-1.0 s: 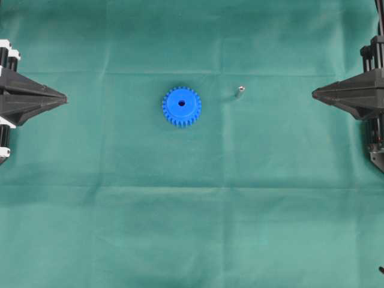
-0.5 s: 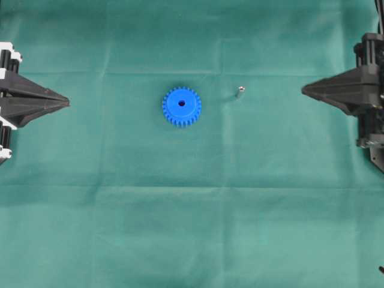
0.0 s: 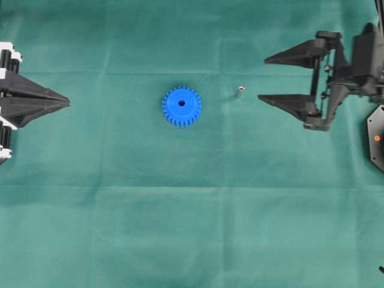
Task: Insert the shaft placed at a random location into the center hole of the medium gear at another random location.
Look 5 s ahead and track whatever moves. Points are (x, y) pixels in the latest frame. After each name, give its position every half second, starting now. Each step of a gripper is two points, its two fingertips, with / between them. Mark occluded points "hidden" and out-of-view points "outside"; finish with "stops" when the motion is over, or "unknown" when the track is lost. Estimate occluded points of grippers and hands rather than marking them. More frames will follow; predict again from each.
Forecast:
small metal shaft: (240, 92) (240, 92) (240, 92) (240, 91) (240, 91) (238, 86) (232, 84) (212, 87) (192, 90) (179, 91) (179, 93)
right gripper: (265, 61)/(258, 97) (247, 63)/(239, 92) (244, 69)/(238, 90) (241, 76)/(238, 89) (239, 81)/(238, 88) (237, 76)/(235, 84) (231, 73)/(229, 81) (210, 77)/(209, 85) (189, 81)/(188, 88) (176, 82)/(174, 90) (176, 84)/(174, 92)

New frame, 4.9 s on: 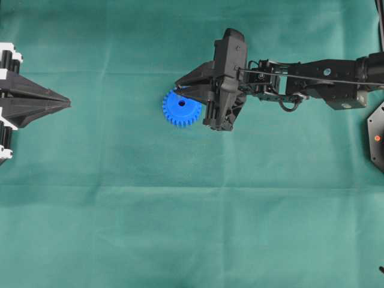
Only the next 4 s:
small metal shaft: (179, 92) (180, 97) (180, 98) (181, 100) stops
right gripper: (175, 83)/(174, 91) (177, 88)/(176, 95) (177, 89)/(176, 97) (177, 92)/(176, 100) (178, 95)/(176, 103) (178, 96)/(176, 104) (179, 95)/(177, 105) (181, 86)/(178, 105) (184, 73)/(179, 103)

